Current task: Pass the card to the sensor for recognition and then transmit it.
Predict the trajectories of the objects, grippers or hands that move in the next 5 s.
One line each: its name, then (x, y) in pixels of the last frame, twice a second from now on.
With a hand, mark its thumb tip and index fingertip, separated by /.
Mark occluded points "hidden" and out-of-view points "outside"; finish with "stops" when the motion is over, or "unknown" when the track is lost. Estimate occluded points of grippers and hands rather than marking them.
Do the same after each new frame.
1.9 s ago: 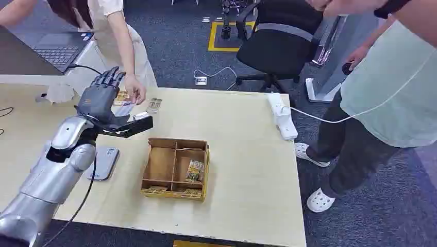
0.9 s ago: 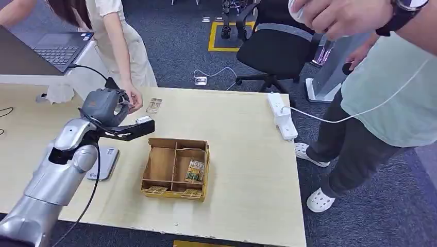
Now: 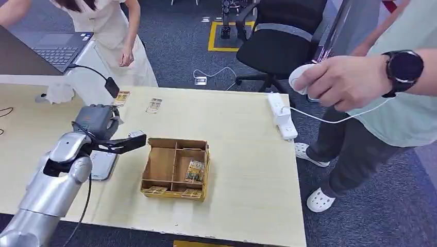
white handheld controller: (305, 78) (312, 114) (314, 130) (312, 131) (310, 128) (308, 125) (319, 146) (320, 151) (311, 107) (299, 51) hidden
robot hand: (117, 119)/(116, 112) (115, 141)/(112, 133) (112, 153)/(108, 144) (109, 157)/(106, 149) (107, 158)/(104, 150) (105, 159)/(102, 151) (103, 152)/(100, 144) (110, 167)/(108, 160) (112, 172)/(111, 164) (113, 173)/(112, 164) (116, 148)/(113, 139)
woman's right-side hand: (123, 63)/(122, 66) (122, 66)/(123, 69) (126, 65)/(128, 68) (130, 64)/(132, 67) (124, 66)/(125, 69) (117, 68)/(117, 72) (119, 69)/(120, 72) (132, 58)/(132, 61) (132, 51)/(133, 54) (129, 45)/(131, 48) (125, 51)/(129, 58)
man's right-side hand with watch: (306, 69)/(294, 88) (314, 104)/(303, 123) (318, 118)/(306, 139) (319, 117)/(305, 141) (317, 115)/(302, 137) (315, 112)/(300, 133) (323, 133)/(311, 151) (322, 138)/(311, 157) (313, 95)/(300, 113) (302, 41)/(288, 58) outside

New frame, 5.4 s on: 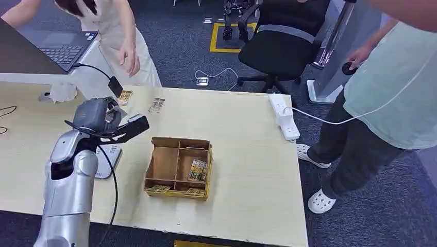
white card: (117, 113) (118, 100) (118, 87) (111, 68) (92, 43) (82, 37) stops
white handheld controller: hidden hidden hidden hidden hidden hidden (399, 5) (391, 10) (377, 18) (378, 19) (395, 17)
robot hand: (119, 113)/(115, 106) (121, 101)/(118, 94) (123, 89)/(120, 82) (124, 91)/(124, 75) (122, 115)/(128, 77) (139, 151)/(157, 108) (159, 186)/(185, 149) (166, 194)/(192, 159) (168, 187)/(191, 152) (169, 184)/(188, 147) (169, 186)/(187, 150)
woman's right-side hand: (122, 63)/(129, 74) (124, 69)/(129, 78) (126, 74)/(129, 82) (119, 66)/(120, 72) (98, 38)/(99, 43) (89, 32)/(93, 35) (110, 48)/(113, 51) (124, 60)/(126, 63) (126, 66)/(127, 69) (125, 70)/(127, 73) (123, 70)/(125, 73)
man's right-side hand with watch: outside outside outside outside outside (412, 0)/(409, 8) (406, 0)/(402, 8) (394, 3)/(386, 12) (379, 7)/(368, 19) (379, 6)/(367, 18) (394, 4)/(384, 15)

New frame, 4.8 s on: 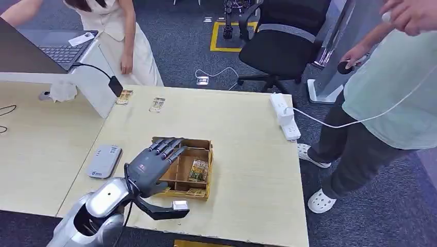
white handheld controller: (392, 14) (399, 23) (388, 27) (377, 31) (368, 34) (366, 39) (363, 47) (356, 53) (352, 56) (354, 54) (357, 53)
robot hand: (167, 185)/(186, 147) (171, 188)/(188, 153) (168, 194)/(188, 159) (165, 200)/(188, 165) (167, 201)/(190, 165) (171, 198)/(190, 160) (168, 200)/(189, 162) (166, 201)/(187, 165) (163, 200)/(184, 164) (159, 197)/(179, 160) (157, 194)/(175, 157)
man's right-side hand with watch: (391, 1)/(381, 12) (399, 9)/(389, 20) (389, 14)/(377, 25) (379, 19)/(366, 30) (371, 24)/(356, 36) (369, 28)/(354, 41) (365, 35)/(350, 50) (359, 41)/(343, 56) (356, 43)/(340, 58) (358, 42)/(342, 56) (361, 41)/(345, 55)

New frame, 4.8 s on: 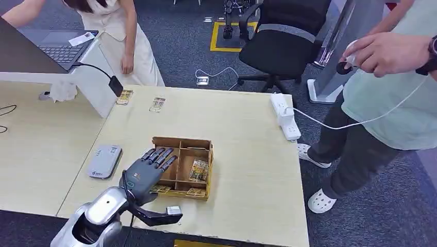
yellow printed card: (158, 189) (158, 189) (158, 189) (158, 189) (158, 189) (159, 190) (159, 190) (159, 189) (157, 183) (147, 148) (129, 107)
white handheld controller: (356, 53) (359, 53) (360, 53) (360, 53) (363, 52) (364, 52) (367, 46) (393, 18) (397, 4) hidden hidden
robot hand: (157, 194)/(175, 157) (157, 194)/(175, 156) (156, 197)/(175, 159) (155, 201)/(174, 163) (153, 201)/(172, 164) (155, 191)/(163, 178) (156, 188)/(160, 181) (157, 187)/(161, 180) (154, 179)/(157, 172) (140, 144)/(143, 138) (119, 103)/(122, 97)
woman's right-side hand: (124, 70)/(126, 74) (124, 70)/(126, 74) (124, 70)/(126, 74) (124, 70)/(126, 74) (124, 70)/(126, 74) (124, 71)/(126, 74) (124, 71)/(126, 74) (124, 70)/(126, 74) (127, 52)/(130, 56) (127, 41)/(130, 46) (125, 53)/(139, 70)
man's right-side hand with watch: (359, 41)/(343, 55) (363, 41)/(346, 56) (364, 41)/(348, 58) (364, 41)/(349, 59) (366, 40)/(351, 59) (368, 41)/(353, 60) (371, 35)/(358, 51) (395, 7)/(384, 21) (400, 0)/(392, 8) outside outside

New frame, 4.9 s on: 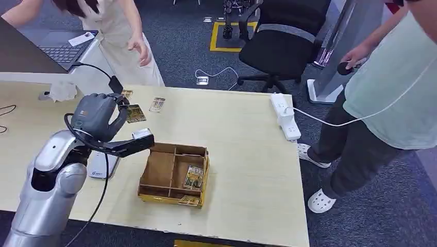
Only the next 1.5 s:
yellow printed card: (135, 113) (106, 80) (94, 65) hidden
robot hand: (125, 109)/(128, 104) (96, 78)/(98, 70) (85, 66)/(83, 59) (99, 79)/(72, 43)
woman's right-side hand: (128, 48)/(141, 65) (113, 74)/(132, 90) (99, 70)/(94, 77) (128, 72)/(132, 81)

